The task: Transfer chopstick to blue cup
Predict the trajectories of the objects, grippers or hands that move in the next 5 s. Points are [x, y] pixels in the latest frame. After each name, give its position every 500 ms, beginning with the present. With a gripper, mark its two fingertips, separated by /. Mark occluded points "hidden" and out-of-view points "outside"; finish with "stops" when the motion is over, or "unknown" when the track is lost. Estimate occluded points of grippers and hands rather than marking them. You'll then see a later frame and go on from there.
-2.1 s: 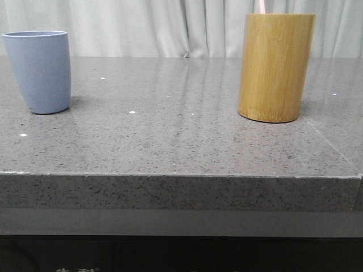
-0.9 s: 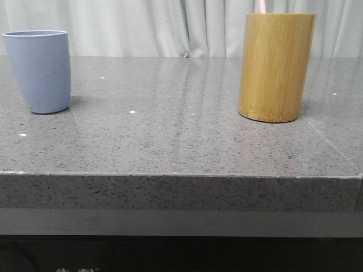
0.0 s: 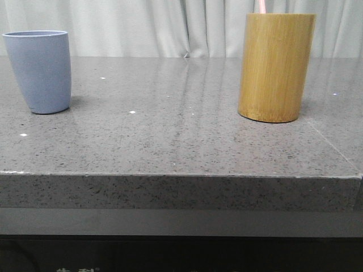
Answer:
blue cup: [40, 71] [40, 71] [40, 71] [40, 71] [40, 71] [39, 71] [80, 36] [150, 39] [178, 60] [188, 74] [188, 75]
black gripper: outside outside outside outside [41, 39]/[96, 44] [56, 65]/[82, 68] [101, 27]/[113, 26] [171, 29]/[183, 27] [197, 43]/[210, 41] [200, 48]/[221, 47] [192, 43]/[225, 44]

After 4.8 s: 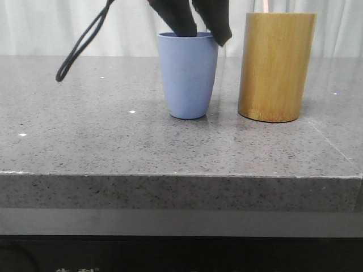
pink chopstick: [268, 39] [268, 39] [268, 39] [268, 39] [268, 39] [268, 38] [270, 33] [281, 14] hidden hidden [183, 26]

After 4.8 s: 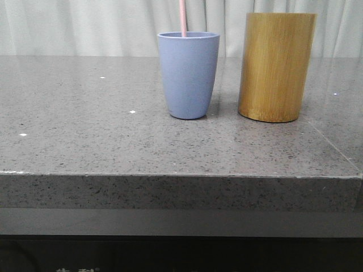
pink chopstick: [183, 20] [182, 35] stops

